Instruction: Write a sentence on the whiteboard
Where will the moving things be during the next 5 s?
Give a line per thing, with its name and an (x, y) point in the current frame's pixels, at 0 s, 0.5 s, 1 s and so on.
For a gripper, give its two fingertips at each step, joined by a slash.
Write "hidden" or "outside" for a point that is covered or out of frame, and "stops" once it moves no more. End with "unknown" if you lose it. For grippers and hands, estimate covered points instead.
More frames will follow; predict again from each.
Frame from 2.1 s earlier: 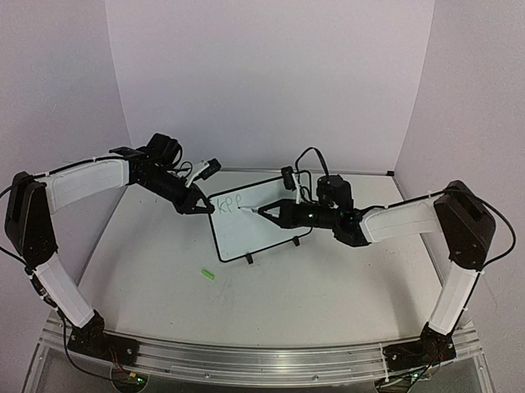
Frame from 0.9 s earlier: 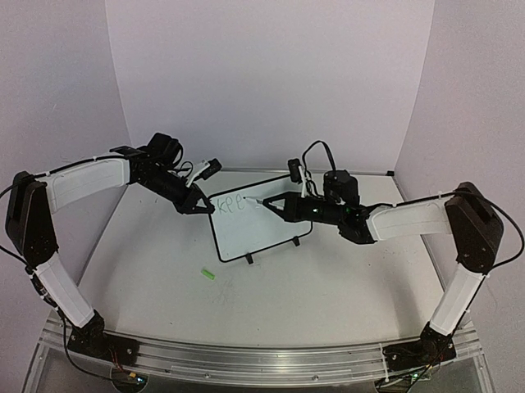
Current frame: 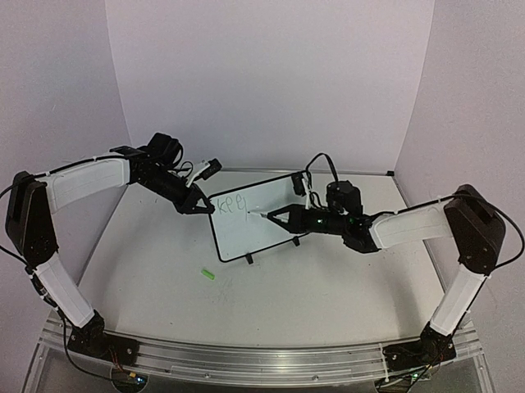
white marker pen: (267, 216) (264, 203) (265, 203) (267, 206) (265, 213) (268, 211) (282, 202) (285, 200) (283, 201) stops
right gripper: (267, 214)/(267, 218) (265, 201)/(264, 205) (266, 201)/(265, 205) (267, 203)/(266, 207) (265, 211)/(264, 214) (268, 208)/(267, 212) (282, 199)/(281, 203) (285, 197)/(285, 201) (283, 199)/(283, 203) stops

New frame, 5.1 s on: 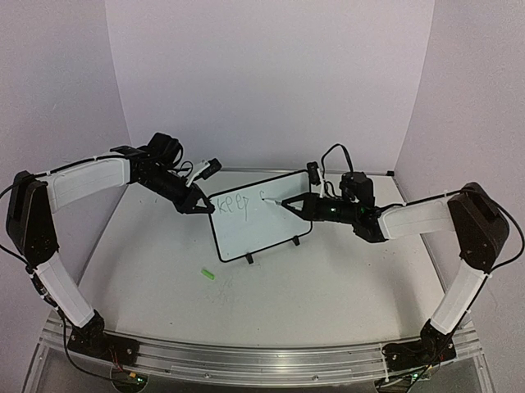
white marker pen: (281, 204) (281, 202) (282, 199) (283, 198) (283, 205) (283, 207) (284, 193) (287, 194) (286, 196) (286, 198) (286, 200)
right gripper: (282, 201)/(281, 205) (282, 200)/(281, 203) (282, 197)/(281, 200) (283, 196)/(282, 200) (283, 203)/(282, 207) (284, 205)/(283, 209) (285, 191)/(284, 195) (288, 191)/(287, 195) (287, 194)/(286, 198) (287, 196)/(286, 200) (287, 198)/(286, 202)

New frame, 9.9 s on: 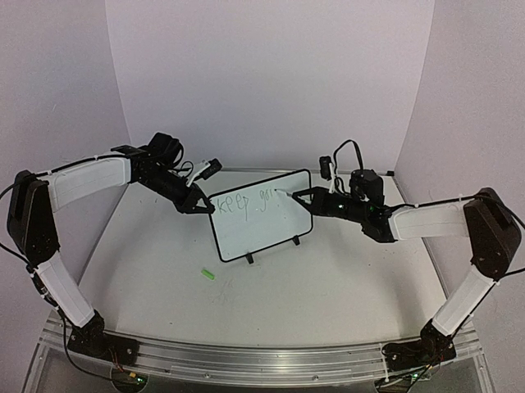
white marker pen: (292, 196) (292, 196) (292, 199) (292, 196) (295, 191) (298, 202) (301, 197) stops
right gripper: (293, 193)/(292, 197) (292, 194)/(291, 198) (293, 196)/(292, 200) (292, 194)/(291, 197) (296, 189)/(294, 193) (298, 199)/(297, 204) (301, 195)/(299, 199) stops

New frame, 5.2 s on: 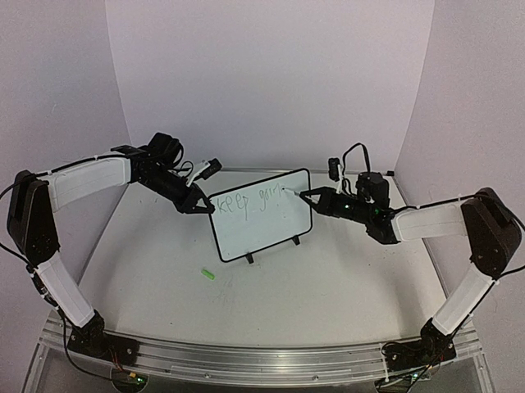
white marker pen: (300, 195) (301, 195) (301, 199) (300, 207) (300, 201) (297, 201) (277, 225) (259, 233) (249, 237) (249, 241) (250, 244)
right gripper: (300, 192)/(299, 196) (301, 192)/(300, 196) (301, 197)/(300, 201) (299, 205)/(298, 209) (301, 199)/(300, 203) (297, 199)/(296, 203) (276, 223)/(276, 227) (258, 230)/(258, 234) (248, 234)/(248, 237) (248, 239)/(248, 242) (249, 241)/(249, 245)

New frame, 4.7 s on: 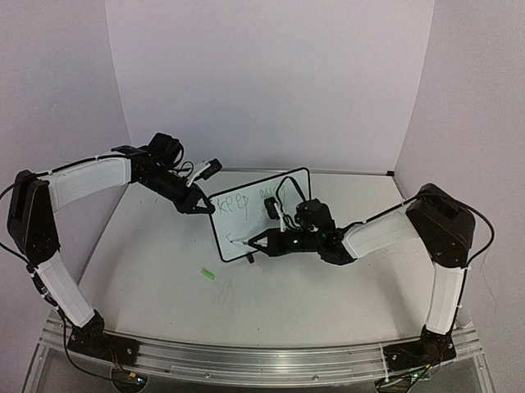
white marker pen: (249, 243) (251, 245) (250, 247) (250, 243) (253, 237) (252, 237) (251, 239) (255, 239) (254, 233) (251, 232) (253, 243)
right gripper: (249, 241)/(249, 244) (250, 242)/(250, 246) (248, 243)/(248, 247) (248, 240)/(248, 244) (252, 235)/(252, 239) (252, 234)/(251, 238) (250, 236)/(250, 240) (254, 236)/(253, 240) (253, 230)/(253, 234) (251, 229)/(250, 233) (252, 240)/(252, 244)

